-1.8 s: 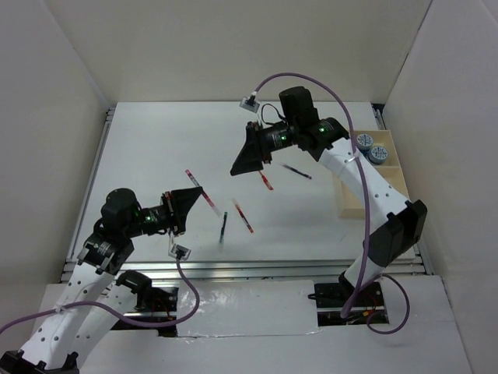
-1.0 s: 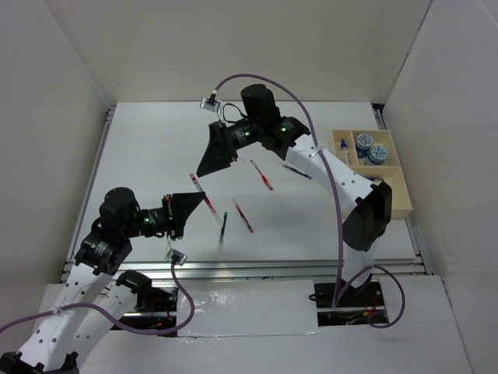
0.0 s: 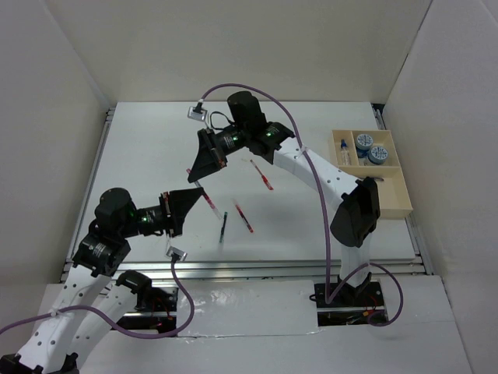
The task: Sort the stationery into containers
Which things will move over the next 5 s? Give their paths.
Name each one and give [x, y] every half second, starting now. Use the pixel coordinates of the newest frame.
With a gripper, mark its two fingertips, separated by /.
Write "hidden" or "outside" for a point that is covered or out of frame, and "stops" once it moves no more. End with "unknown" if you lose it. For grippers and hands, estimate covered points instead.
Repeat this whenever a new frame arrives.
pinkish-red pen with clear cap: [205, 193] [229, 184] [331, 180] [374, 175] [365, 183] [360, 191] [359, 192] [359, 192] [359, 192] hidden hidden
green pen with clear cap: [223, 230] [223, 230] [223, 230] [223, 230] [223, 230] [223, 230] [223, 230] [222, 229] [225, 220] [238, 181] [242, 169]
robot's left gripper: [204, 190]/[204, 191] [200, 185]/[196, 196] [192, 158]/[199, 188] [187, 164]/[206, 183] [195, 166]/[215, 178] [215, 199]/[229, 204] [214, 211]/[226, 213] [219, 219]/[227, 220] [228, 204]/[228, 204] [241, 159]/[241, 159] [242, 151]/[242, 151]
robot's right gripper: [188, 181]/[188, 180] [216, 170]/[216, 170] [349, 157]/[349, 156] [364, 174]/[365, 173] [355, 181]/[355, 179] [352, 178]/[355, 170] [349, 149]/[356, 141] [347, 157]/[356, 150] [332, 159]/[341, 153] [266, 164]/[269, 160] [246, 162]/[248, 159]

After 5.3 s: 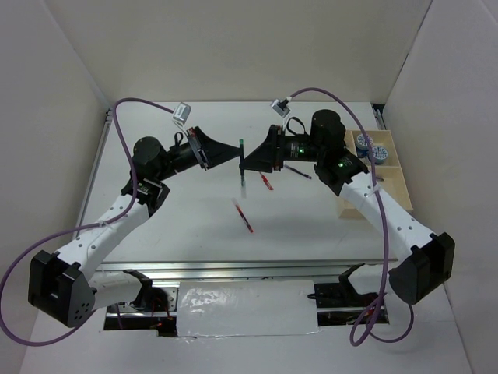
green pen with clear cap: [242, 168] [258, 158] hidden [361, 178] [361, 181] stops
red pen with clear cap: [243, 216] [243, 216] [243, 216] [243, 216] [243, 216] hidden [243, 216] [243, 216] [237, 161] [236, 127] [242, 134]
robot's left gripper: [241, 151]/[241, 151] [238, 150]/[241, 146] [208, 155]/[226, 156] [213, 169]/[233, 177] [225, 176]/[224, 195] [245, 214]/[237, 225] [253, 221]/[246, 228] [247, 224]/[246, 225] [244, 136]/[244, 137] [237, 112]/[237, 112] [241, 120]/[241, 120]
robot's right gripper: [239, 164]/[241, 162] [238, 164]/[238, 163] [339, 160]/[340, 158] [372, 174]/[373, 173] [374, 178]/[375, 170] [368, 157]/[373, 149] [363, 164]/[369, 157] [360, 167]/[367, 160] [323, 151]/[331, 143] [262, 142]/[267, 133] [240, 134]/[245, 128]

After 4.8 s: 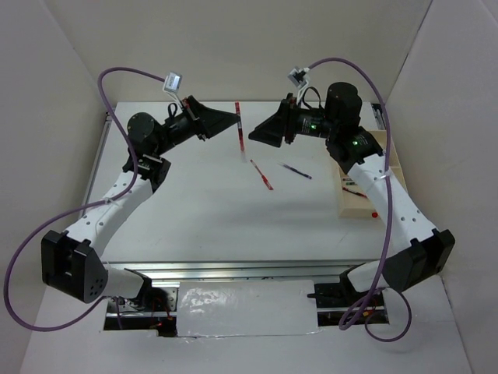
red pen with clear cap: [240, 132] [256, 135] [308, 132] hidden [361, 185] [364, 192] stops
slim orange-red pen: [261, 175] [261, 175] [261, 175] [261, 175] [261, 175] [261, 175] [261, 175] [261, 175] [260, 179] [259, 191] [265, 200]
robot's left gripper: [239, 117]/[239, 117] [242, 121]/[242, 121] [222, 121]/[232, 124] [221, 139]/[236, 152] [229, 137]/[248, 149] [253, 139]/[256, 155] [253, 163]/[250, 175] [262, 159]/[259, 173] [254, 172]/[252, 182] [247, 188]/[247, 189] [255, 195]/[254, 196]
robot's right gripper: [248, 134]/[254, 128] [237, 137]/[239, 133] [278, 127]/[279, 127] [370, 167]/[371, 166] [374, 181]/[374, 177] [375, 173]/[376, 163] [355, 154]/[362, 142] [343, 165]/[351, 154] [343, 165]/[351, 154] [330, 169]/[338, 157] [294, 188]/[299, 179]

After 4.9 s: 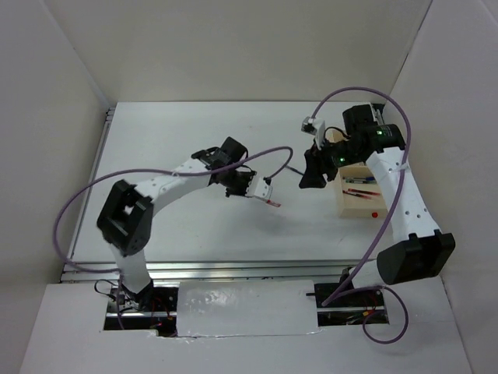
slim orange-red pen: [263, 199] [278, 206] [284, 206] [315, 199] [377, 187] [373, 189] [374, 196] hidden hidden hidden hidden
robot's left gripper: [250, 195]/[250, 195] [267, 197]/[267, 198] [270, 196]/[270, 197] [270, 176]/[261, 204] [225, 158]/[232, 186] [213, 161]/[223, 185] [209, 159]/[220, 182] [198, 157]/[214, 175] [194, 163]/[210, 176] [194, 167]/[210, 180] [192, 168]/[209, 180]
robot's right gripper: [299, 185]/[305, 176] [273, 197]/[276, 189] [272, 201]/[275, 196] [283, 199]/[284, 199] [360, 183]/[360, 182] [373, 186]/[373, 185] [372, 188]/[373, 178] [311, 126]/[314, 118] [295, 169]/[298, 162] [294, 174]/[297, 168] [296, 176]/[300, 170]

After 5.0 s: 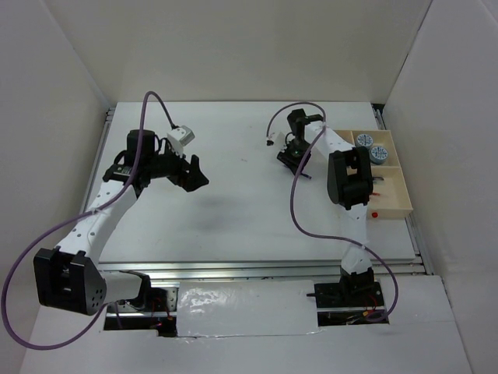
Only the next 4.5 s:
dark blue pen: [296, 171] [296, 171] [292, 173] [290, 178] [313, 178] [344, 177] [366, 179] [363, 180] stops
robot's left gripper: [192, 168]/[208, 180] [189, 165]/[205, 176] [187, 164]/[203, 175] [182, 163]/[199, 174] [174, 166]/[193, 178] [176, 168]/[195, 179] [180, 171]/[198, 179] [183, 170]/[200, 178] [184, 170]/[201, 178] [180, 171]/[198, 179]
robot's right gripper: [296, 176]/[299, 170] [294, 171]/[295, 170] [290, 175]/[291, 173] [288, 178]/[288, 178] [309, 163]/[309, 163] [347, 172]/[347, 172] [375, 180]/[375, 180] [376, 179]/[376, 179] [373, 178]/[374, 181] [367, 176]/[369, 186]

